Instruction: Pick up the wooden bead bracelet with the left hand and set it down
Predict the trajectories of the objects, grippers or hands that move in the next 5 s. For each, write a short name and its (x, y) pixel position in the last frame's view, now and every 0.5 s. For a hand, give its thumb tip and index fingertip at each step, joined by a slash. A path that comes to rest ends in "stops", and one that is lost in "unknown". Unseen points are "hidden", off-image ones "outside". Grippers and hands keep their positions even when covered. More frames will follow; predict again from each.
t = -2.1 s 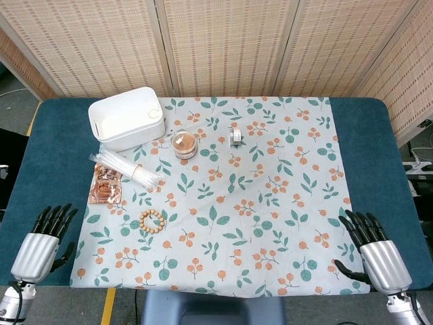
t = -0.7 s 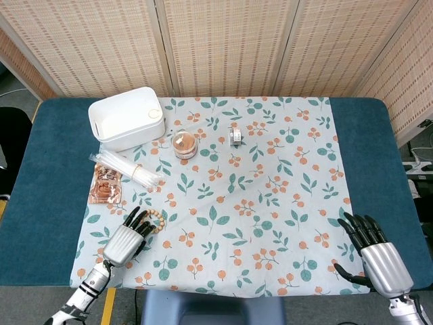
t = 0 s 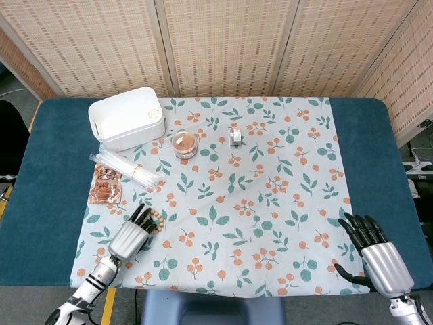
wooden bead bracelet: (152, 221) (151, 221) (145, 224) (141, 223) (140, 206) (134, 194) (126, 188) (120, 184) (123, 189) (125, 192) (128, 195)
left hand: (149, 237)/(156, 225) (150, 235)/(154, 225) (149, 232)/(152, 224) (145, 229)/(149, 218) (138, 208)/(142, 200) (132, 193)/(139, 196) (126, 185)/(137, 194) (120, 182)/(137, 188) (123, 186)/(139, 193) (125, 189)/(141, 196) (129, 194)/(146, 200)

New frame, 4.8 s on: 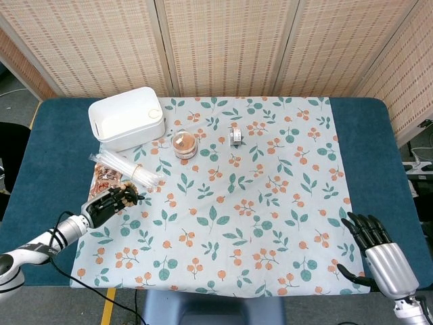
wooden bead bracelet: (127, 194) (129, 196) (131, 197) (131, 200) (132, 200) (134, 202) (133, 202) (133, 204) (133, 205) (133, 206) (133, 209)
left hand: (129, 192)/(143, 198) (131, 197)/(150, 203) (129, 193)/(147, 201) (127, 194)/(144, 205) (127, 196)/(144, 206) (131, 205)/(149, 210) (132, 209)/(148, 211) (134, 205)/(145, 214) (132, 205)/(144, 215) (133, 208)/(146, 216) (133, 215)/(150, 218)

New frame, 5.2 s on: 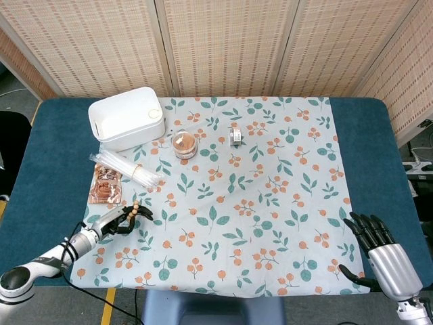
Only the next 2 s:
wooden bead bracelet: (133, 211) (144, 212) (147, 221) (150, 234) (150, 234)
left hand: (133, 218)/(152, 219) (143, 233)/(150, 215) (144, 233)/(152, 215) (132, 235)/(143, 212) (112, 242)/(121, 212)

